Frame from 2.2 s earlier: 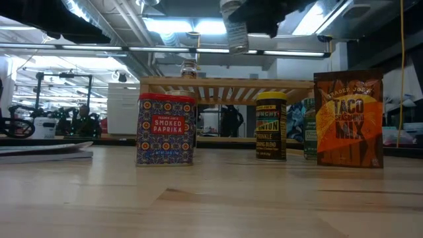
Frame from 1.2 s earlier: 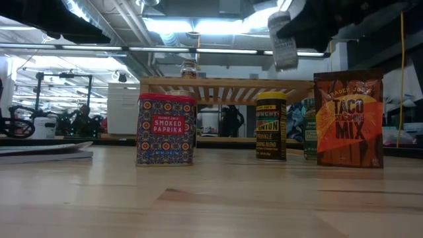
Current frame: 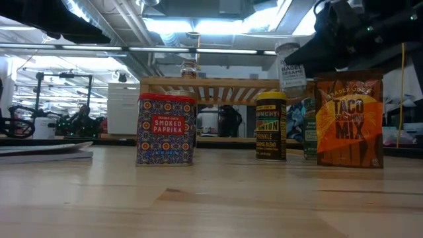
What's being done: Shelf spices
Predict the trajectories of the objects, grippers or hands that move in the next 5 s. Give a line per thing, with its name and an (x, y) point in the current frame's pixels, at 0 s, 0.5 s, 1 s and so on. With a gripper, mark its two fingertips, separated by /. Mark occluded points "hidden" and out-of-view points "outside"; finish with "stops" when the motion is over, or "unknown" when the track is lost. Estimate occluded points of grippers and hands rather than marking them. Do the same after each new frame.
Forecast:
white-lidded bagel sesame seasoning jar: (291, 69) (288, 80) (284, 91) (282, 91) (287, 91) (289, 91) (289, 91) (289, 106) (290, 128) stops
green oregano jar: (316, 128) (317, 128) (317, 128) (314, 128) (316, 128) (318, 128) (319, 128) (321, 128) (325, 128) hidden hidden
robot's right gripper: (286, 56)/(287, 68) (288, 72)/(288, 83) (280, 83)/(280, 92) (277, 82)/(278, 91) (281, 80)/(282, 87) (284, 82)/(285, 89) (284, 81)/(285, 88) (284, 81)/(285, 89) (283, 80)/(285, 89) (276, 49)/(278, 62) (265, 7)/(266, 25)

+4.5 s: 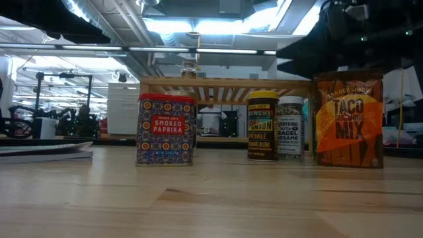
robot's left gripper: (111, 42)/(103, 36) (111, 42)/(103, 36) (113, 25)/(113, 18) (118, 21)/(126, 11) (134, 42)/(151, 34) (148, 57)/(160, 45) (157, 69)/(164, 57) (173, 69)/(175, 58) (186, 77)/(188, 65) (191, 71)/(191, 58) (191, 73)/(191, 59)
robot's right gripper: (276, 49)/(278, 62) (265, 7)/(266, 25) outside outside/(259, 2) outside/(259, 3) outside/(258, 9) outside/(258, 8) outside/(258, 8) outside/(258, 12) stops

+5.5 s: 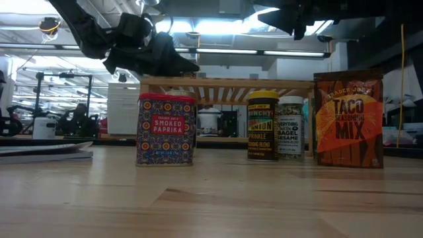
small glass spice jar: (189, 71) (188, 70) (188, 66) (157, 51) (119, 33) (88, 22) (93, 41) (107, 74) (110, 99) (115, 121) (126, 133)
robot's left gripper: (197, 81)/(198, 69) (197, 79)/(197, 72) (197, 76)/(197, 72) (184, 49)/(184, 45) (129, 37)/(128, 30) (103, 33)/(99, 22) (110, 59)/(105, 48) (121, 90)/(115, 78) (116, 115)/(110, 104) (131, 135)/(127, 128) (141, 145)/(138, 139)
robot's right gripper: outside/(258, 12) outside/(258, 12) outside/(258, 14) outside/(258, 14) outside/(258, 15) (256, 1)/(258, 17) (256, 1)/(258, 17) (256, 1)/(258, 17) (256, 1)/(258, 17) (256, 1)/(258, 17) (257, 6)/(258, 21)

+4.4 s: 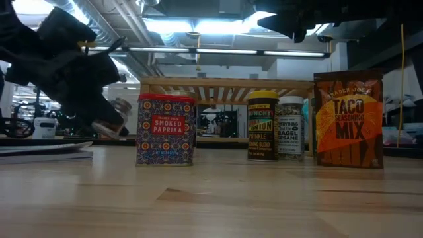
small glass spice jar: (112, 118) (124, 130) (130, 138) stops
robot's left gripper: (126, 133)/(122, 124) (139, 143)/(137, 136) (146, 151)/(143, 145) (149, 149)/(147, 141) (161, 121)/(159, 109) (161, 76)/(157, 59) (131, 47)/(127, 31) (113, 50)/(110, 39) stops
robot's right gripper: (256, 1)/(258, 17) (257, 5)/(258, 20) (257, 6)/(258, 21) (257, 6)/(258, 21) outside/(258, 12) outside outside/(308, 4) (331, 43)/(319, 65) (317, 78)/(313, 90) (309, 100)/(306, 108) (319, 113)/(315, 119)

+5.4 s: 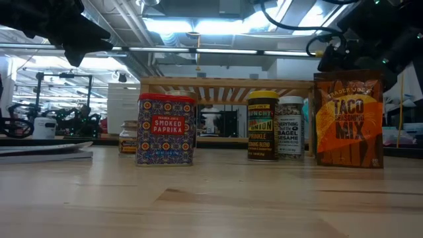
white-lidded bagel sesame seasoning jar: (290, 128) (290, 128) (290, 128) (284, 128) (272, 127) (240, 126) (215, 126) (207, 126) stops
yellow-lidded onion sprinkle jar: (263, 126) (263, 126) (263, 126) (259, 126) (247, 126) (215, 125) (189, 124) (179, 123) stops
green oregano jar: hidden (323, 128) (322, 128) (313, 128) (302, 128) (270, 127) (244, 126) (236, 126) stops
robot's right gripper: (322, 118)/(318, 122) (309, 101)/(306, 110) (294, 110)/(293, 117) (276, 108)/(276, 116) (264, 104)/(265, 113) (232, 104)/(236, 112) (205, 100)/(212, 109) (197, 91)/(204, 100) (197, 83)/(204, 92) (218, 50)/(221, 61) (292, 20)/(287, 37)

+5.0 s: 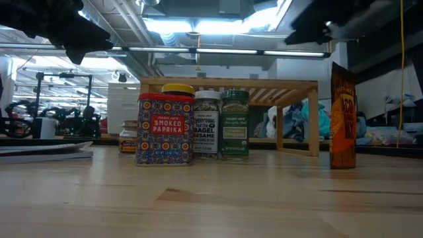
orange taco seasoning packet: (343, 117) (343, 117) (343, 117) (343, 117) (343, 117) (343, 117) (343, 117) (343, 117) (337, 117) (329, 118) (314, 118)
robot's right gripper: (292, 20)/(287, 37) (361, 28)/(342, 48) (372, 57)/(350, 72) (363, 84)/(342, 95) (360, 88)/(340, 96) (353, 84)/(336, 92) (357, 79)/(338, 91) (354, 74)/(335, 87) (356, 101)/(336, 109) (339, 103)/(331, 107) (310, 106)/(307, 109)

